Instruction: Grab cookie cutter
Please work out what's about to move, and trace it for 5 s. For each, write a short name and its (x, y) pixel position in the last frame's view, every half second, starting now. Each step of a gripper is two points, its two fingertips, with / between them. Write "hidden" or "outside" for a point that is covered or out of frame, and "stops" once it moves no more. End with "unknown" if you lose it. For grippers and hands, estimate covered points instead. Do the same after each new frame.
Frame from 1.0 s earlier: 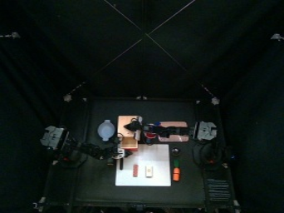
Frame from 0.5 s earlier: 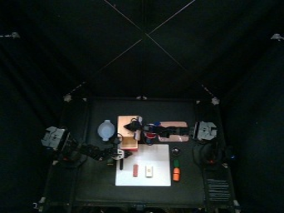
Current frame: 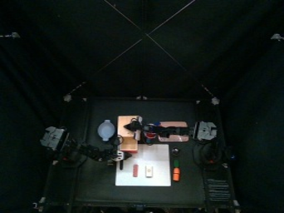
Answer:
robot's left gripper: (128, 158)/(132, 158) (129, 157)/(134, 158) (126, 160)/(131, 161) (120, 156)/(122, 159) (115, 136)/(115, 144) (115, 135)/(114, 145) stops
robot's right gripper: (125, 128)/(125, 128) (125, 128)/(125, 128) (125, 128)/(125, 128) (125, 129)/(125, 128) (125, 131)/(125, 131) (132, 138)/(132, 138) (149, 143)/(149, 143) (156, 145)/(156, 145) stops

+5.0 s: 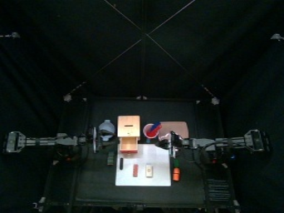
robot's left gripper: (114, 134)/(114, 144) (114, 134)/(114, 144) (114, 134)/(114, 144) (114, 134)/(114, 144) (114, 134)/(114, 144) (114, 131)/(115, 140) (115, 130)/(115, 137) stops
robot's right gripper: (157, 145)/(157, 145) (157, 145)/(157, 145) (157, 145)/(157, 145) (157, 145)/(157, 145) (157, 145)/(157, 145) (160, 143)/(160, 143) (173, 147)/(173, 147) (176, 155)/(175, 147) (177, 154)/(176, 146) (176, 153)/(175, 148) (176, 152)/(176, 149)

